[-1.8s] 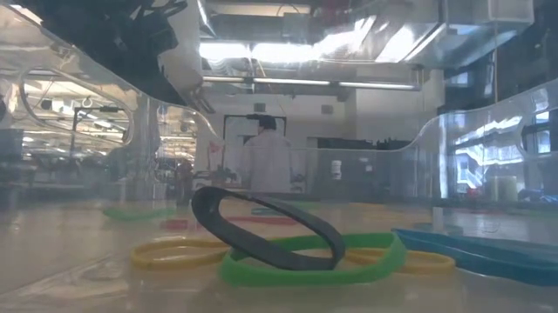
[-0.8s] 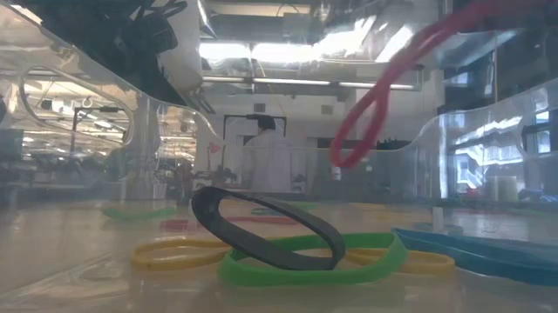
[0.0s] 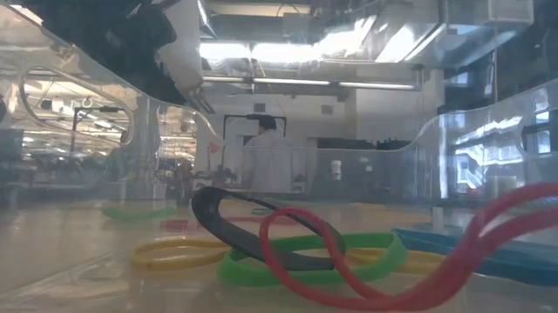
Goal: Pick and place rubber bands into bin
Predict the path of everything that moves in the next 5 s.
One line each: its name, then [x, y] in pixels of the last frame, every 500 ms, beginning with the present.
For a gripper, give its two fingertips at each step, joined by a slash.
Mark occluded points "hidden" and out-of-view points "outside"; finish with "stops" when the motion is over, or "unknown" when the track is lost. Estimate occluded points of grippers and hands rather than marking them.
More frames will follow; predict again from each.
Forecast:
red rubber band: [423, 246] [416, 246] [414, 246] [411, 248] [406, 250] stops
green rubber band: [139, 213] [139, 213] [139, 213] [139, 213] [139, 213] [141, 213] [151, 212] [157, 212] stops
robot's left gripper: [183, 100]/[183, 100] [195, 94]/[195, 94] [181, 151]/[179, 148] [142, 198]/[143, 195] [120, 223]/[120, 223] [179, 118]/[179, 118] [169, 113]/[169, 112] [131, 172]/[139, 173] [150, 180]/[159, 180] [135, 219]/[145, 222] [138, 202]/[138, 202]
robot's right gripper: outside [496, 66]/[496, 66] [542, 111]/[542, 111] [535, 112]/[534, 112] [525, 112]/[525, 113] [525, 112]/[525, 112] [523, 108]/[522, 108] [523, 108]/[523, 109] [517, 113]/[517, 113] stops

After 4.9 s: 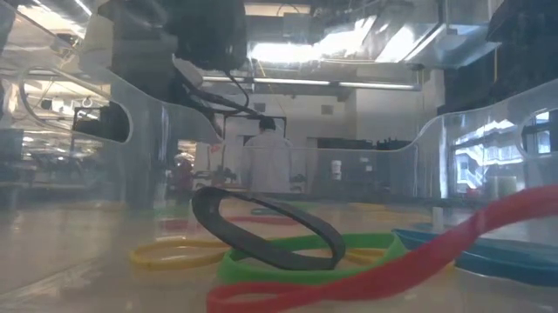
green rubber band: [157, 212] [157, 212] [157, 212] [133, 167] hidden hidden [337, 178] [335, 210] [334, 229] stops
robot's left gripper: [134, 213]/[134, 213] [150, 188]/[152, 188] [120, 216]/[134, 220] [166, 155]/[166, 155] outside [326, 64]/[327, 63] [294, 84]/[317, 55] [265, 63]/[265, 63] [188, 108]/[188, 108] [142, 108]/[142, 108] [138, 102]/[138, 101]
robot's right gripper: [517, 115]/[517, 115] [517, 115]/[516, 115] [517, 115]/[516, 115] [515, 111]/[514, 112] [515, 112]/[514, 113] [516, 114]/[515, 114] [516, 114]/[515, 114] [505, 91]/[505, 91] [505, 110]/[505, 110] outside outside

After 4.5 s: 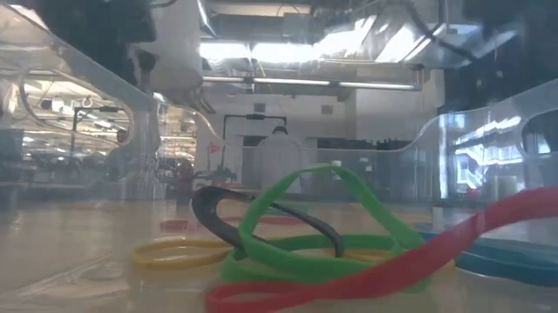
thin blue rubber band: hidden hidden hidden hidden hidden hidden [268, 43] [213, 77] [159, 110] [153, 138] [181, 160]
robot's left gripper: [142, 108]/[142, 108] [138, 102]/[138, 101] [137, 102]/[137, 102] [137, 100]/[137, 100] [137, 100]/[137, 100] [137, 100]/[137, 100] [136, 100]/[136, 100] [136, 100]/[136, 100] [134, 101]/[134, 101] [126, 100]/[126, 100] [127, 100]/[126, 100]
robot's right gripper: outside outside outside [531, 66]/[530, 66] [461, 4]/[461, 4] outside outside outside outside [258, 70]/[258, 70] [199, 74]/[202, 76]

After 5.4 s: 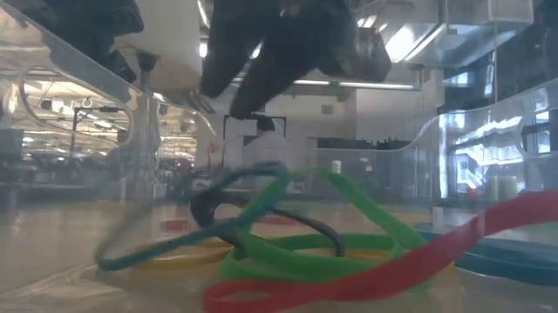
thin blue rubber band: [192, 216] [190, 234] stops
wide black rubber band: hidden hidden hidden hidden hidden hidden hidden [197, 194] [235, 143] [324, 38] [398, 84]
robot's left gripper: [127, 100]/[127, 100] [136, 91]/[136, 90] [158, 90]/[158, 90] [207, 100]/[207, 99] [244, 96]/[244, 96] [227, 140]/[227, 140] [202, 172]/[207, 171] [188, 204]/[191, 205] [233, 135]/[233, 135] [322, 27]/[322, 26] [394, 57]/[394, 57]
robot's right gripper: [216, 92]/[241, 111] [247, 5]/[258, 25] [393, 68]/[393, 69] [466, 129]/[465, 129] [450, 140]/[450, 140] [423, 113]/[423, 114] [410, 116]/[410, 116] [408, 116]/[408, 117] [413, 116]/[413, 116] [428, 130]/[428, 131] [435, 131]/[434, 131]

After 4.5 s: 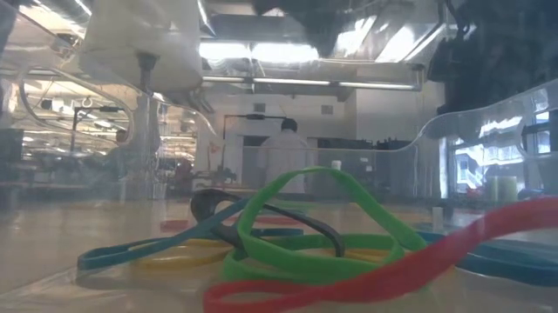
wide black rubber band: [324, 38] [398, 84] [451, 144] [434, 217] [437, 216] [442, 219] [446, 222] stops
yellow rubber band: [370, 207] [370, 207] [370, 207] [370, 207] [370, 207] [370, 207] [370, 207] [370, 207] [370, 207] [370, 207] [375, 184]
robot's left gripper: [322, 27]/[322, 26] [394, 57]/[394, 57] [435, 61]/[441, 49] [404, 78]/[412, 58] [340, 34]/[340, 34] [280, 103]/[280, 103] [208, 142]/[208, 142] [183, 154]/[183, 154] [179, 145]/[179, 144] [178, 143]/[178, 143] [174, 142]/[174, 142]
robot's right gripper: [428, 130]/[428, 131] [435, 131]/[434, 131] [436, 132]/[436, 132] [437, 133]/[437, 133] [436, 133]/[436, 133] [434, 131]/[434, 131] [390, 100]/[390, 103] [338, 105]/[350, 115] [359, 184]/[376, 184] [375, 208]/[385, 208] [377, 187]/[377, 187]

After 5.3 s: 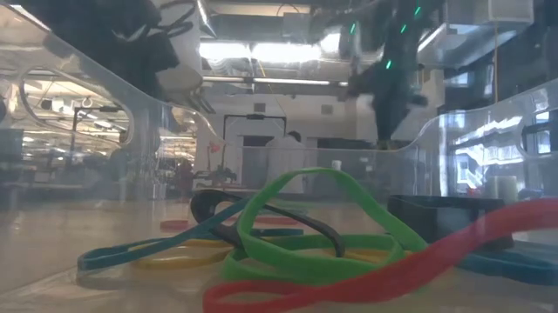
green rubber band: [334, 229] [334, 229] [334, 229] [334, 229] [334, 229] [338, 232] [343, 236] stops
yellow rubber band: [383, 150] [395, 72] [364, 37] [258, 37] [314, 154] [350, 208] [340, 228] stops
robot's left gripper: [178, 129]/[178, 129] [174, 121]/[174, 121] [167, 123]/[167, 123] [150, 135]/[150, 135] [149, 136]/[149, 136] [149, 136]/[149, 136] [150, 136]/[150, 136] [159, 128]/[159, 128] [176, 113]/[176, 113] [192, 100]/[192, 100] [251, 107]/[251, 107]
robot's right gripper: [380, 137]/[380, 137] [400, 65]/[400, 65] outside outside [347, 132]/[349, 132] [415, 119]/[439, 130] outside/[443, 22] [393, 49]/[395, 51] [440, 98]/[440, 99] [455, 121]/[454, 122] [448, 128]/[448, 128]

